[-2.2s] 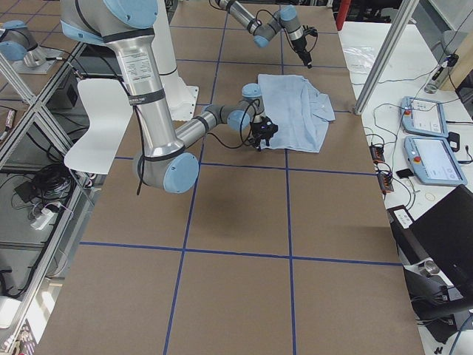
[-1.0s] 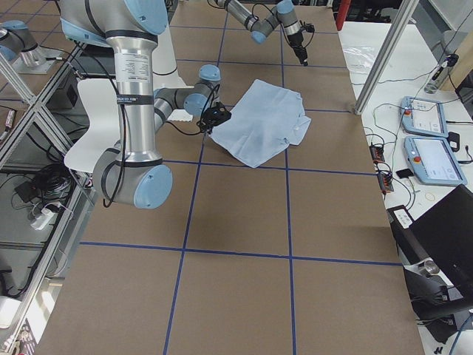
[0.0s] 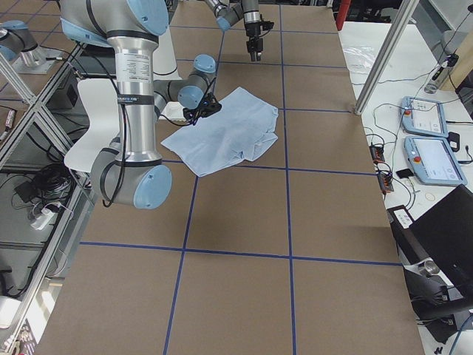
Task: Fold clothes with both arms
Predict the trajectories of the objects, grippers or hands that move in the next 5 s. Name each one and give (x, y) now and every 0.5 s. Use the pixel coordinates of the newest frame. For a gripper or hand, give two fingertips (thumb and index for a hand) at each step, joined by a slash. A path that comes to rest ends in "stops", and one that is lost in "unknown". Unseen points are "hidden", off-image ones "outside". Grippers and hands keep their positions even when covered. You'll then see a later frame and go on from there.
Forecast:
light blue shirt: (225, 131) (225, 131) (225, 131) (225, 131) (225, 131) (229, 129) (243, 124) (257, 118) (267, 113) stops
robot's left gripper: (254, 62)/(259, 62) (237, 75)/(243, 77) (228, 88)/(233, 91) (230, 90)/(234, 93) (233, 91)/(237, 93) (242, 90)/(242, 91) (260, 85)/(260, 85) (296, 85)/(296, 85) (312, 86)/(312, 86) (302, 81)/(308, 83) (293, 74)/(300, 76)
robot's right gripper: (200, 118)/(190, 123) (239, 117)/(224, 127) (250, 121)/(236, 131) (251, 122)/(237, 133) (252, 124)/(238, 134) (253, 124)/(239, 135) (253, 125)/(239, 135) (254, 127)/(239, 137) (255, 126)/(241, 137) (250, 119)/(237, 130) (233, 117)/(219, 126)

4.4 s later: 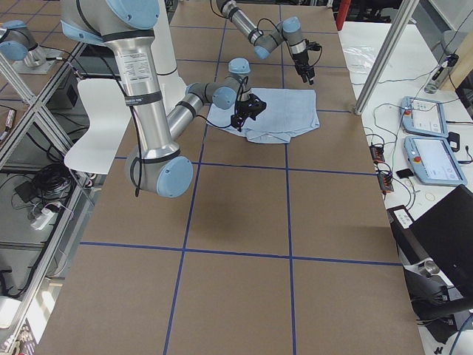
robot's left gripper: (306, 83)/(311, 85) (295, 75)/(301, 77) (292, 74)/(298, 75) (292, 74)/(298, 75) (291, 73)/(297, 75) (291, 74)/(297, 75) (289, 73)/(295, 74) (276, 70)/(282, 70) (239, 82)/(244, 83) (221, 89)/(226, 90) (218, 88)/(223, 90)
robot's right gripper: (253, 121)/(240, 131) (237, 118)/(224, 127) (224, 116)/(211, 125) (223, 117)/(211, 126) (223, 118)/(213, 125) (219, 122)/(218, 123) (218, 120)/(218, 120) stops

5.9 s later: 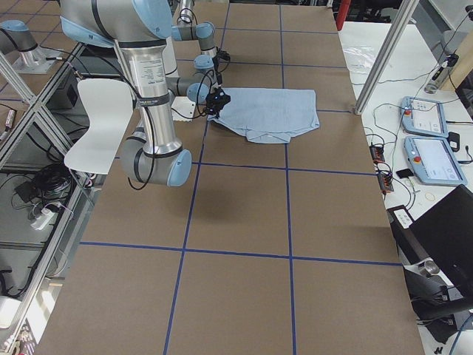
light blue shirt: (266, 113) (266, 113) (266, 113) (264, 112) (269, 112) (275, 113) (280, 114) (283, 114) (286, 114) stops
robot's left gripper: (215, 88)/(220, 91) (216, 89)/(218, 91) (216, 88)/(216, 88) (214, 79)/(214, 79) (230, 67)/(230, 67) (259, 70)/(259, 70) (283, 77)/(283, 77) (298, 82)/(298, 82) (305, 84)/(305, 84) (306, 85)/(306, 85) (307, 80)/(312, 81)
robot's right gripper: (218, 118)/(218, 118) (218, 118)/(218, 118) (218, 118)/(218, 118) (217, 110)/(217, 110) (234, 104)/(233, 104) (261, 106)/(261, 106) (286, 109)/(285, 109) (305, 116)/(305, 116) (313, 119)/(313, 119) (315, 118)/(314, 119) (323, 110)/(312, 119)

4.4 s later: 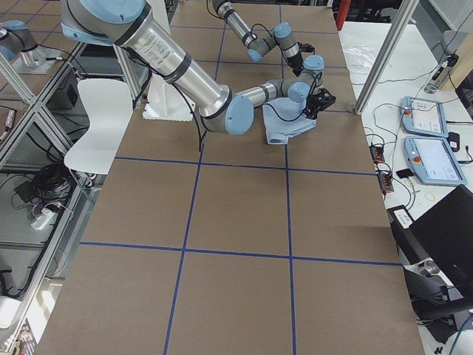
robot's left gripper: (306, 85)/(306, 85) (306, 82)/(310, 83) (305, 68)/(310, 68) (299, 37)/(299, 39) (297, 11)/(294, 15) outside/(292, 2) outside outside outside outside outside
robot's right gripper: (314, 119)/(314, 119) (320, 113)/(312, 120) (330, 113)/(317, 124) (324, 145)/(314, 160) (302, 190)/(298, 211) (280, 220)/(280, 246) (274, 220)/(274, 246) (271, 222)/(270, 249) (266, 222)/(266, 249) (261, 217)/(262, 243) (261, 214)/(262, 239)

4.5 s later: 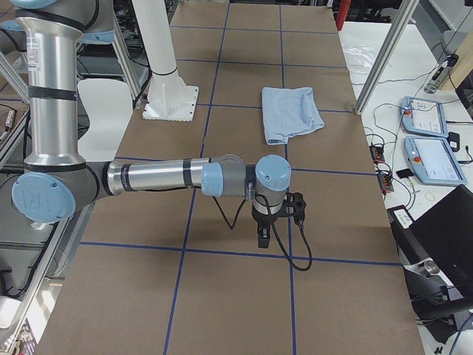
reacher tool with green handle: hidden hidden hidden hidden hidden hidden (47, 262) hidden hidden hidden (61, 160)
robot's right gripper: (261, 217)/(262, 243) (261, 214)/(262, 239) (258, 214)/(258, 239) (254, 214)/(253, 240) (260, 210)/(261, 235) stops

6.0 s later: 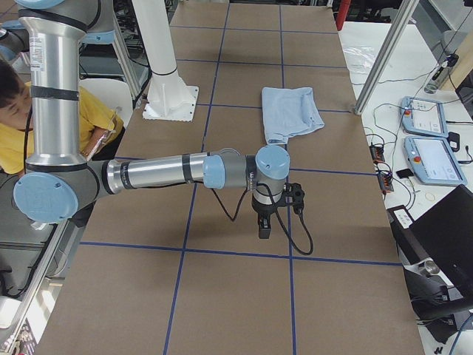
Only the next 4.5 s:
light blue shirt: (290, 114) (290, 114) (290, 114) (279, 107) (266, 98) (252, 88) (228, 70) (221, 69) (215, 69) (210, 69)
reacher tool with green handle: (92, 151) (107, 124) (130, 116) (148, 112) (165, 107) (180, 103) (185, 111) (185, 118) (185, 126) (185, 132)
hand on the left: outside outside outside outside outside (114, 120)/(119, 126) (112, 127)/(118, 133) (110, 129)/(116, 135) (108, 130)/(114, 136) (106, 131)/(112, 138)
hand on the right: (83, 153)/(86, 159) (91, 125)/(90, 135) (81, 121)/(83, 128) (91, 104)/(92, 110) (106, 84)/(106, 90) (128, 64)/(127, 70) (219, 52)/(225, 52) (205, 53)/(211, 54) (191, 54)/(196, 57) (181, 55)/(186, 59)
robot's right gripper: (261, 210)/(262, 235) (260, 208)/(261, 232) (261, 206)/(262, 230) (264, 204)/(266, 229) (266, 202)/(269, 226) stops

